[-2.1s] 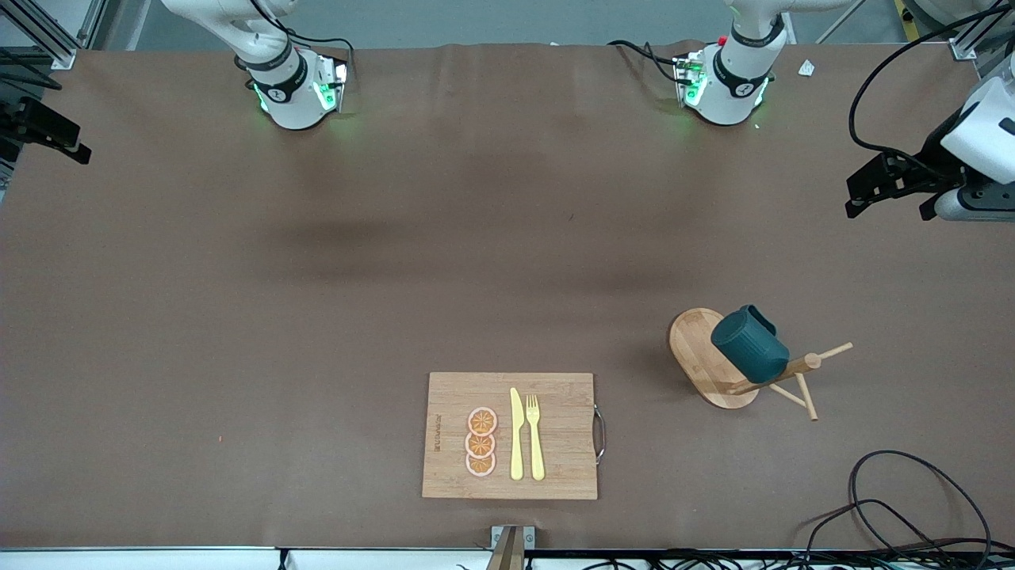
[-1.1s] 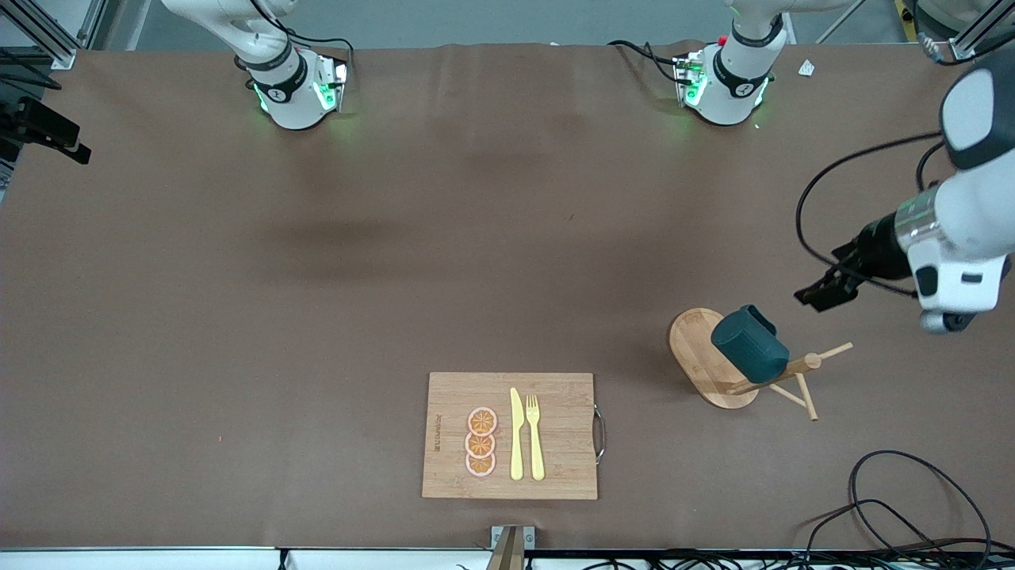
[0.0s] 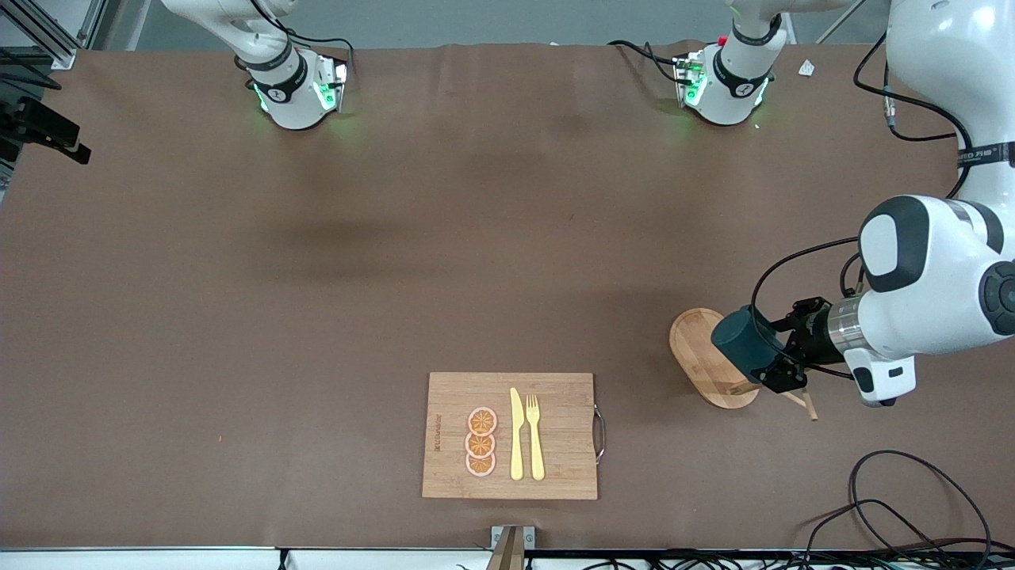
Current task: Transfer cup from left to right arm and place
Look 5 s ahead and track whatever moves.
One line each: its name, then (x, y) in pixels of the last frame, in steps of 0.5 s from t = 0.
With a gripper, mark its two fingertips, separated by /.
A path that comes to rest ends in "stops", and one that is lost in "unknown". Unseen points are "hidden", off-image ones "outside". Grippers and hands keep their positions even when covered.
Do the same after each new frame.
dark teal cup: (750, 344) (747, 344) (745, 345) (735, 340) (710, 317) (686, 295) (653, 272) (578, 250) (502, 228) (448, 223) (424, 231)
robot's left gripper: (757, 374)/(774, 329) (749, 379)/(767, 336) (745, 379)/(761, 340) (738, 377)/(754, 338) (733, 354)/(750, 314) (714, 332)/(731, 290) (653, 309)/(674, 268) (573, 284)/(603, 249) (475, 238)/(519, 219) (423, 234)/(467, 228) (398, 231)/(441, 234)

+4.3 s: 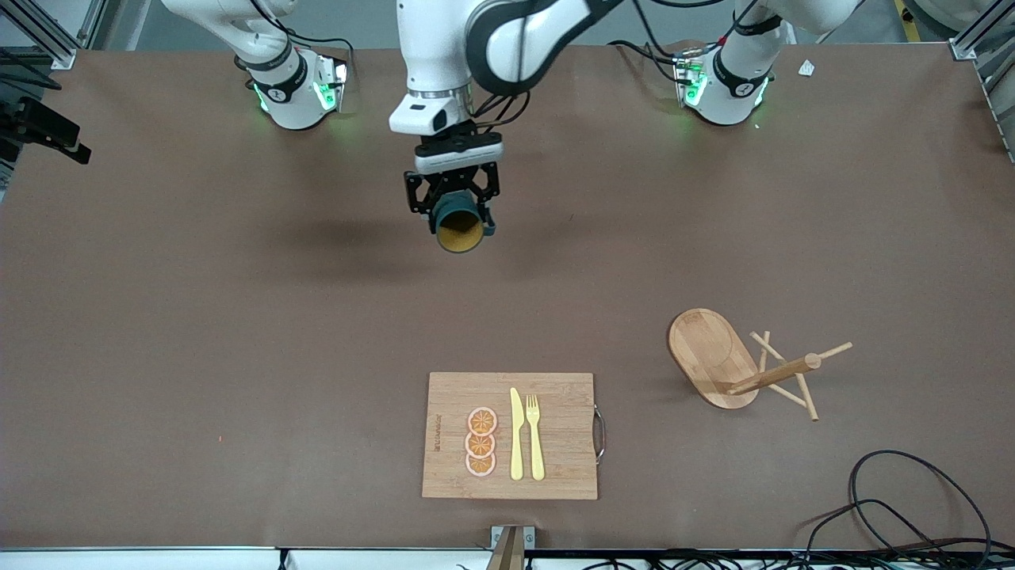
dark teal cup: (458, 222) (423, 225) (436, 249) (443, 253) (449, 257) stops
robot's left gripper: (435, 231)/(480, 221) (399, 228)/(443, 229) (415, 254)/(455, 257) (429, 265)/(465, 270) (430, 260)/(466, 265) (438, 243)/(477, 240) (431, 225)/(473, 215) (453, 220)/(502, 206) (529, 265)/(585, 256) (582, 288)/(640, 284) (643, 290)/(704, 292)
robot's right gripper: (20, 156)/(87, 158) (20, 156)/(87, 158) (20, 156)/(87, 158) (20, 156)/(87, 158) (20, 156)/(87, 158) (18, 155)/(85, 158) (7, 155)/(74, 159) (43, 206)/(104, 211) (51, 232)/(106, 247) (150, 229)/(183, 269) (296, 226)/(303, 277)

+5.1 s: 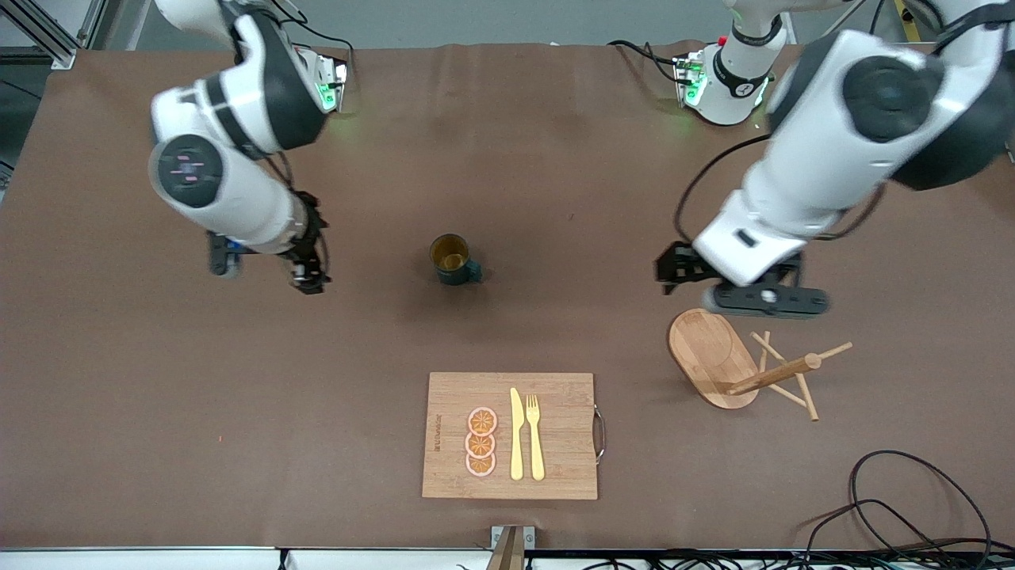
dark teal cup: (455, 260) (455, 260) (455, 260) (455, 260) (445, 260) (424, 260) (403, 261) (357, 272) (271, 291) (230, 296) (227, 295)
robot's left gripper: (669, 289)/(730, 293) (812, 263)/(881, 276) (846, 234)/(914, 246) (860, 214)/(928, 214) (859, 204)/(927, 204) (862, 204)/(931, 204) (865, 204)/(933, 204) (867, 209)/(936, 210) (863, 211)/(933, 213) stops
robot's right gripper: (322, 228)/(325, 278) (427, 227)/(419, 271) (459, 221)/(448, 261) (467, 218)/(457, 257) (466, 233)/(462, 250) (461, 240)/(461, 243) (417, 239)/(419, 241) (336, 267)/(339, 267) (243, 298)/(246, 297) (202, 313)/(204, 310) (199, 312)/(201, 309)

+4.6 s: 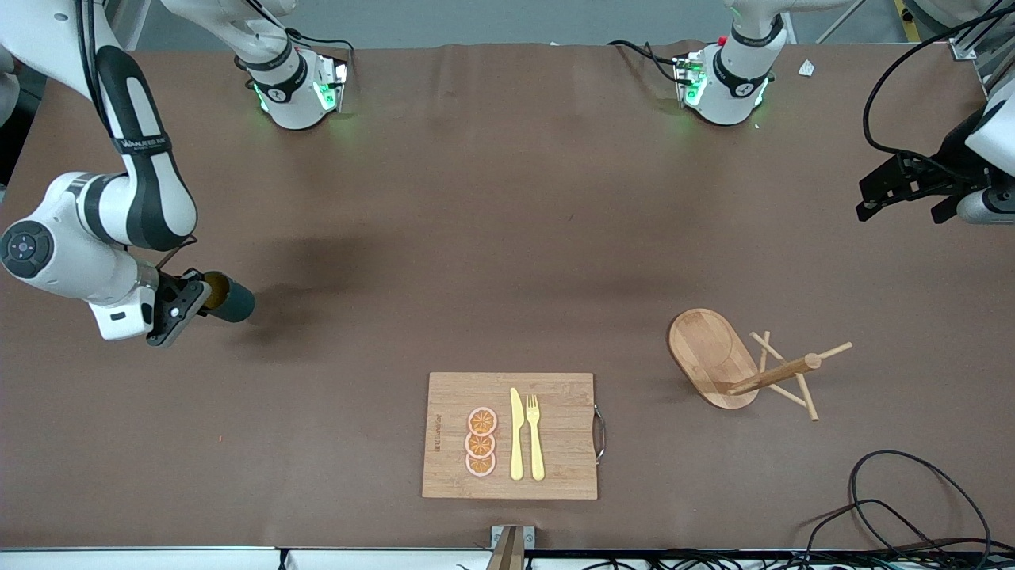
robot's right gripper: (202, 312)/(203, 310) (200, 312)/(201, 309) (208, 310)/(209, 308) (213, 313)/(216, 306) (191, 313)/(217, 281) (143, 286)/(190, 265) (79, 246)/(137, 238) (14, 229)/(83, 223) (28, 214)/(95, 208) (11, 177)/(81, 173) (4, 152)/(74, 151)

